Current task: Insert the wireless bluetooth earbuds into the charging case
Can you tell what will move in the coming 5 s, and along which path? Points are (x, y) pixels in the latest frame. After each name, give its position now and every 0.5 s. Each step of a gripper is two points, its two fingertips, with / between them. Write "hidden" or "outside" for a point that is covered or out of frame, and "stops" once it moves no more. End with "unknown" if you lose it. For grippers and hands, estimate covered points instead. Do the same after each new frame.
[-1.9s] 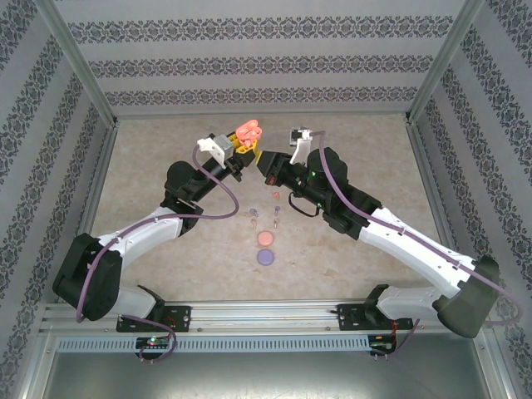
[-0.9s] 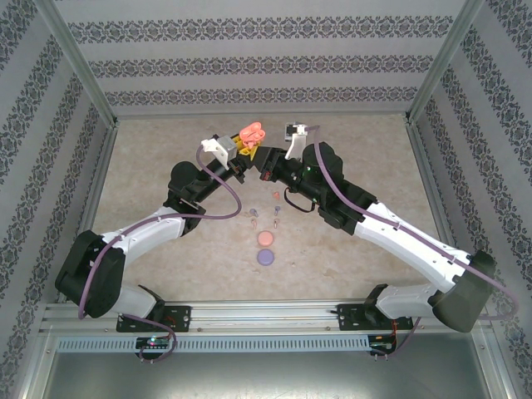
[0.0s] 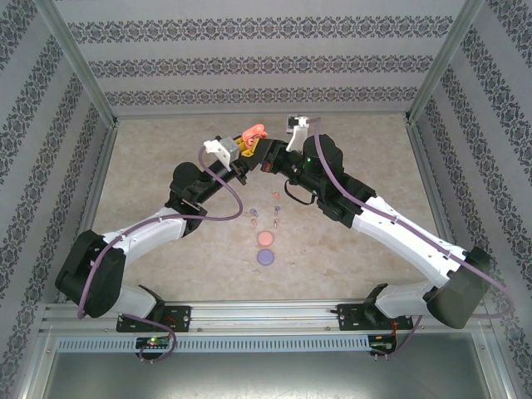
pink rectangular charging case: (254, 136) (255, 136) (256, 136) (255, 136) (254, 140) (251, 146) (241, 151) (230, 155) (228, 154) stops
pink earbud: (252, 140) (252, 142) (253, 141) (253, 142) (251, 146) (249, 151) (239, 156) (229, 160) (227, 159) stops
robot's left gripper: (257, 138)/(262, 143) (259, 139)/(264, 144) (259, 140)/(264, 144) (259, 140)/(264, 145) (259, 140)/(264, 145) (253, 148)/(258, 153) (242, 160)/(247, 164) (232, 157)/(238, 161) (229, 156)/(234, 160) stops
robot's right gripper: (254, 140)/(255, 140) (262, 136)/(262, 136) (251, 145)/(252, 145) (256, 141)/(257, 141) (258, 139)/(259, 139) (298, 144)/(308, 146) (279, 184)/(302, 184) (271, 195)/(291, 188) (271, 192)/(287, 187) (269, 196)/(284, 191) (271, 195)/(283, 191)

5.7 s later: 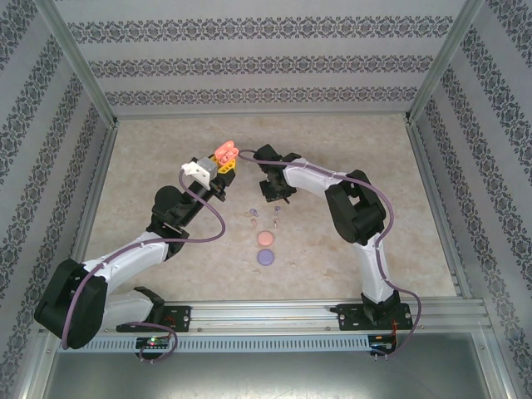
pink rectangular charging case: (226, 153) (227, 153) (230, 155) (236, 155) (239, 151) (239, 152) stops
pink earbud: (224, 158) (225, 158) (228, 160) (234, 160) (236, 157) stops
robot's left gripper: (228, 155)/(234, 158) (228, 155)/(234, 159) (232, 157)/(237, 161) (238, 157)/(243, 161) (241, 154)/(246, 159) (243, 154)/(247, 159) (244, 154)/(248, 159) (243, 154)/(248, 159) (244, 156)/(248, 161) stops
robot's right gripper: (272, 195)/(279, 193) (275, 194)/(281, 193) (274, 151)/(281, 149) (261, 131)/(269, 127) (251, 135)/(258, 131) (244, 141)/(251, 138) (244, 143)/(251, 140) (245, 144)/(251, 141) (244, 149)/(249, 145) (243, 152)/(248, 147) (243, 154)/(249, 148)

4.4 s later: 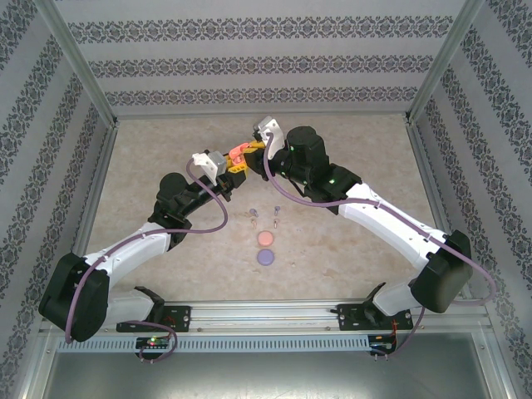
pink rectangular charging case: (240, 154) (241, 155) (244, 155) (246, 156) (249, 156) (249, 155) (249, 154) (254, 158) (259, 164) (264, 162) (272, 158)
pink earbud: (237, 160) (238, 160) (240, 161) (243, 161) (245, 161) (246, 160) (246, 158) (251, 162) hidden hidden hidden
robot's left gripper: (244, 157)/(248, 162) (244, 158)/(249, 163) (246, 159)/(250, 164) (248, 161)/(252, 166) (250, 159)/(254, 164) (249, 152)/(253, 158) (249, 152)/(253, 157) (257, 163)/(260, 169) (260, 161)/(263, 167) (264, 163)/(267, 168) (274, 159)/(277, 161)
robot's right gripper: (243, 151)/(248, 146) (244, 153)/(249, 148) (243, 156)/(251, 148) (244, 162)/(256, 150) (247, 167)/(260, 153) (255, 184)/(271, 167) (280, 154)/(291, 149) (262, 117)/(263, 117) (253, 140)/(254, 140) (284, 150)/(285, 150) (300, 173)/(316, 178)

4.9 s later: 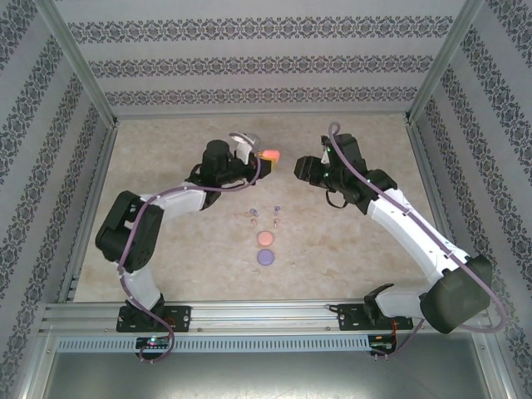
pink rectangular charging case: (270, 155) (282, 167) stops
robot's left gripper: (271, 157)/(274, 160) (282, 169)/(285, 168) (284, 172)/(288, 170) (276, 173)/(285, 169) (245, 157)/(256, 155) (215, 154)/(232, 153) (192, 150)/(220, 145) (170, 157)/(198, 144) (163, 167)/(188, 150) (165, 169)/(190, 151) (169, 178)/(195, 161)
robot's right gripper: (298, 165)/(312, 169) (306, 173)/(325, 179) (309, 176)/(328, 183) (311, 175)/(331, 181) (301, 184)/(322, 189) (273, 220)/(296, 219) (261, 249)/(285, 246) (257, 254)/(281, 253) (255, 256)/(277, 255) (258, 256)/(273, 256) (260, 246)/(274, 246)

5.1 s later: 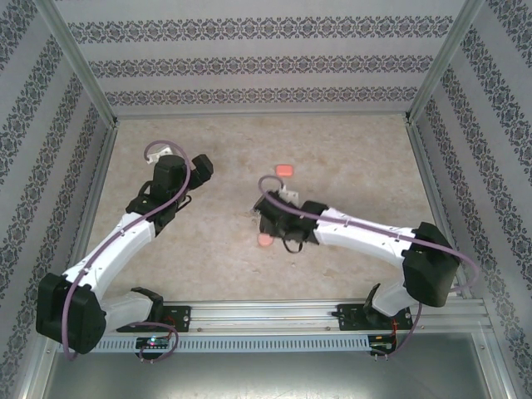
purple round charging case: hidden hidden (264, 163) (252, 162) (250, 161) (249, 161) (248, 160) (254, 159) (260, 161) stops
robot's left gripper: (178, 175)/(203, 161) (218, 172)/(238, 169) (242, 171)/(252, 170) (246, 170)/(253, 169) (246, 168)/(252, 167) (245, 165)/(249, 165) (246, 164)/(248, 164) (252, 160)/(254, 161) (259, 163)/(260, 164) stops
robot's right gripper: (267, 222)/(281, 225) (272, 154)/(284, 160) (262, 155)/(270, 165) (248, 153)/(256, 163) (247, 154)/(254, 164) (245, 155)/(252, 165) (242, 149)/(254, 166) (274, 145)/(289, 157) (267, 159)/(281, 159) (263, 161)/(277, 161) (279, 163)/(291, 166)

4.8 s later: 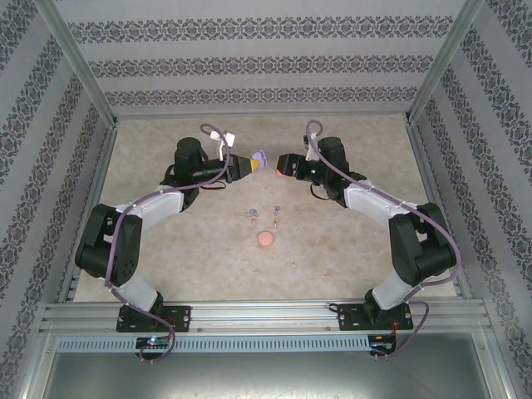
purple round charging case: (259, 160) (259, 160) (259, 161) (259, 161) (260, 160) (260, 159) (261, 155) (271, 150) (271, 162) (269, 170) (263, 170)
robot's left gripper: (257, 162)/(258, 162) (257, 162)/(259, 163) (258, 163)/(259, 164) (259, 162)/(260, 163) (259, 162)/(260, 163) (259, 161)/(260, 162) (260, 161)/(265, 164) (252, 143)/(261, 151) (258, 159)/(265, 166) (258, 169)/(264, 176) (260, 170)/(264, 175)
robot's right gripper: (277, 160)/(290, 163) (272, 162)/(283, 162) (265, 161)/(274, 161) (265, 161)/(272, 161) (264, 160)/(268, 160) (264, 159)/(264, 159) (266, 156)/(266, 156) (277, 151)/(277, 151) (279, 159)/(279, 159) (275, 166)/(275, 166) (270, 166)/(270, 166)

